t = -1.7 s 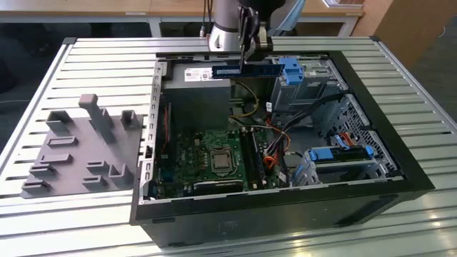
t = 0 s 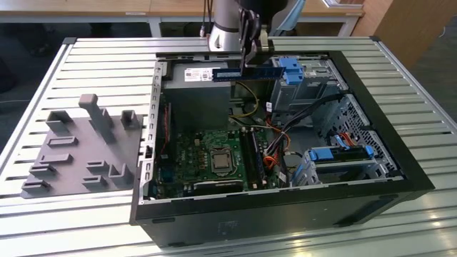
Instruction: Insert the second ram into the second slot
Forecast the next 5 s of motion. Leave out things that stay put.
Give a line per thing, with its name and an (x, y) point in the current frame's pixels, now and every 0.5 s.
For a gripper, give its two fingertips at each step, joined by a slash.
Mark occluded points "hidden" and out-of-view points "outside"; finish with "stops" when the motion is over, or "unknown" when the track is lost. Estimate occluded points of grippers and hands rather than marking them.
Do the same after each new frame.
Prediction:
blue RAM stick: (249, 74) (249, 76) (249, 77) (249, 78) (250, 79) (250, 80) (250, 81) stops
gripper: (245, 80)/(245, 81) (246, 82)/(246, 83) (246, 83)/(246, 85) (246, 84)/(247, 86) (247, 86)/(247, 87) (247, 87)/(247, 88) (247, 88)/(247, 89) stops

